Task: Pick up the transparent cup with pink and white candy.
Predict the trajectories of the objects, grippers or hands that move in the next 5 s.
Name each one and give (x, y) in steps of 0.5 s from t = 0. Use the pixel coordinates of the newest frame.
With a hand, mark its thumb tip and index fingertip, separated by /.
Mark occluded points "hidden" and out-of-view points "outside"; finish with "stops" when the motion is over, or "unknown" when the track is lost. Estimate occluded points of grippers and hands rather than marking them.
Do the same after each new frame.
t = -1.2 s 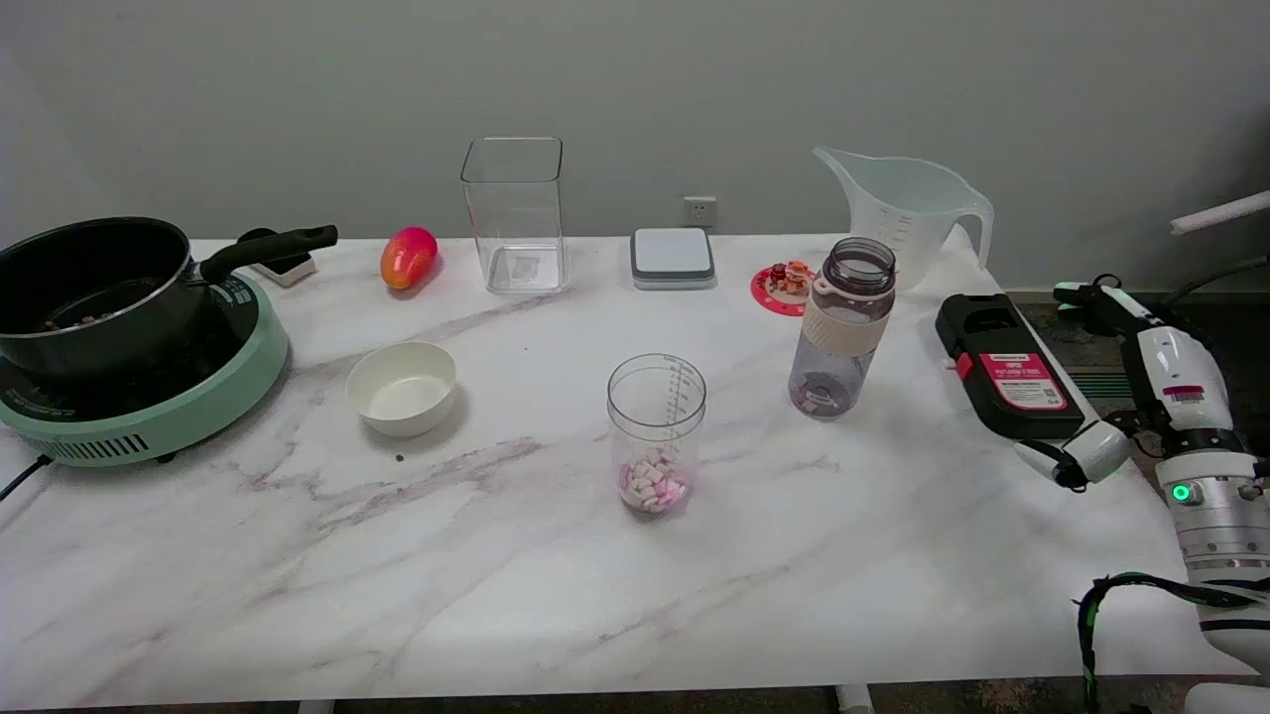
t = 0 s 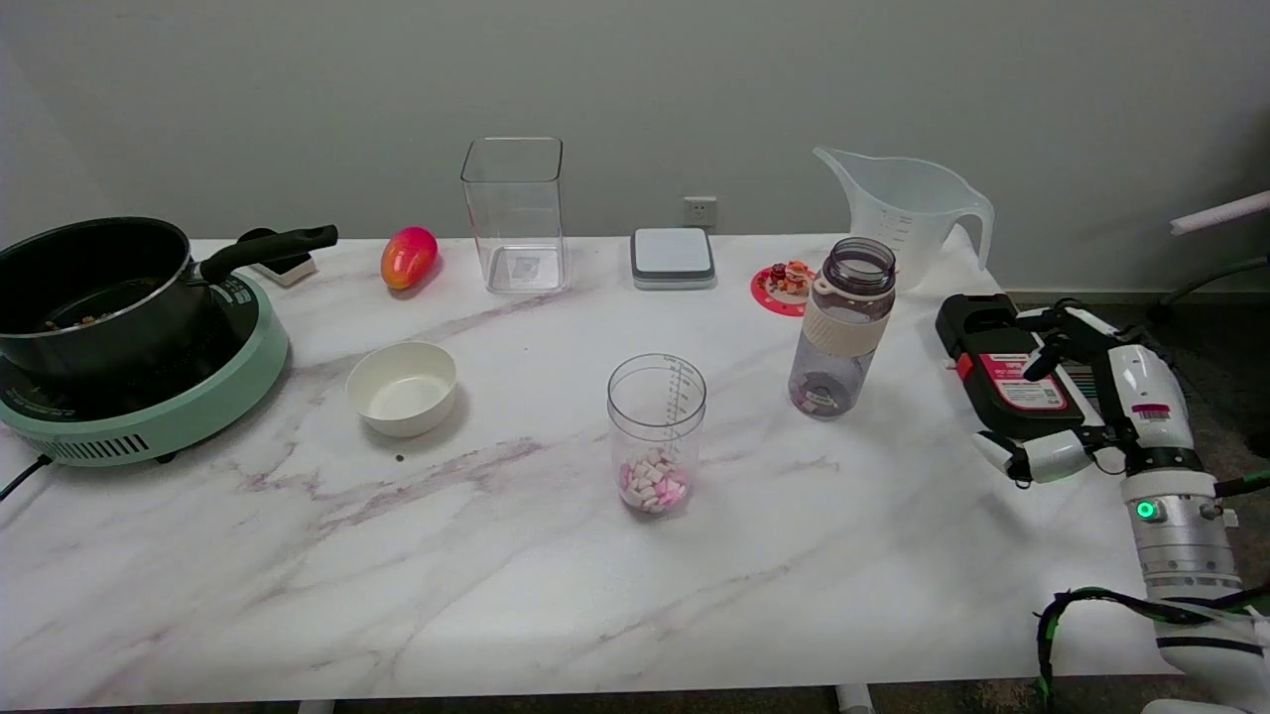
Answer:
five-fingered robot hand: (976, 436)/(1012, 321) (931, 415)/(976, 337) (871, 430)/(904, 390) (808, 453)/(851, 385) (752, 470)/(811, 347) (714, 474)/(767, 342) (683, 479)/(729, 335) (673, 483)/(714, 327) (667, 485)/(696, 321) (659, 496)/(676, 324) (648, 509)/(656, 330)

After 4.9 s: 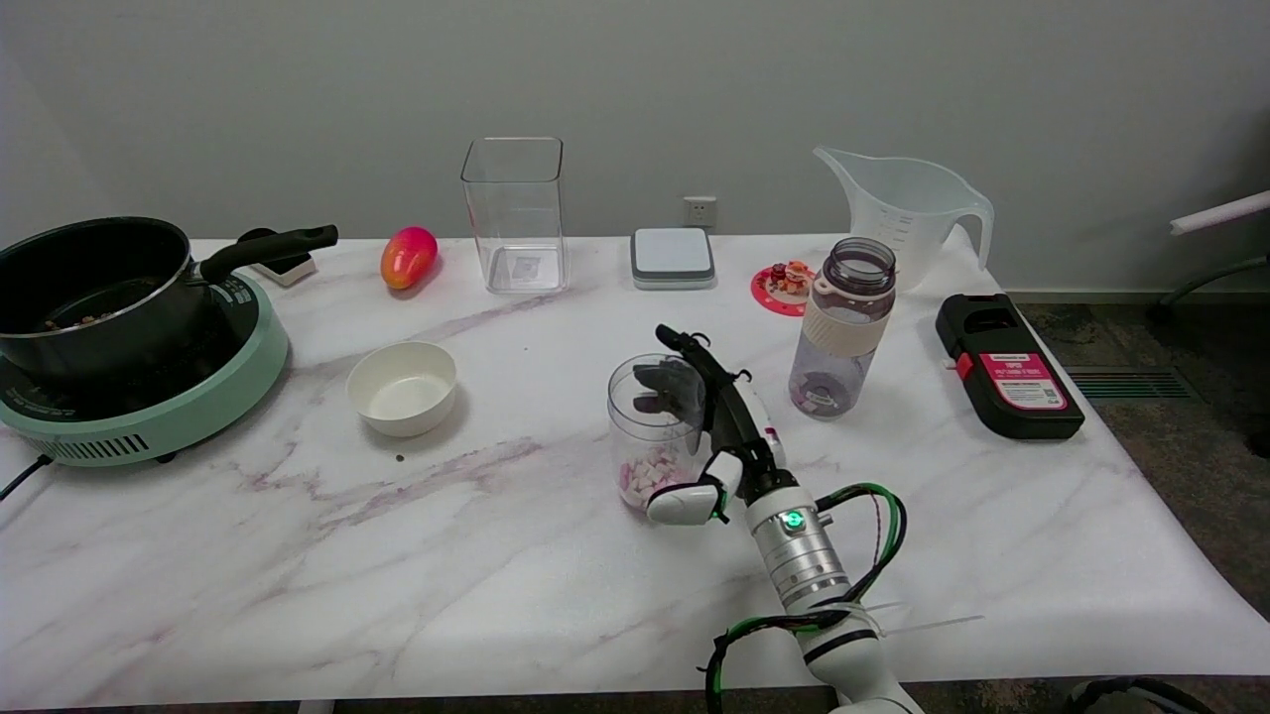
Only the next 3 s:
transparent cup with pink and white candy: (655, 432) (655, 432) (655, 432) (653, 432) (652, 432) (655, 411) (659, 379)
five-fingered robot hand: (651, 510)/(659, 329) (635, 506)/(647, 333) (603, 462)/(641, 335) (605, 464)/(639, 337) (594, 447)/(641, 345) (594, 415)/(646, 336) (597, 381)/(649, 305)

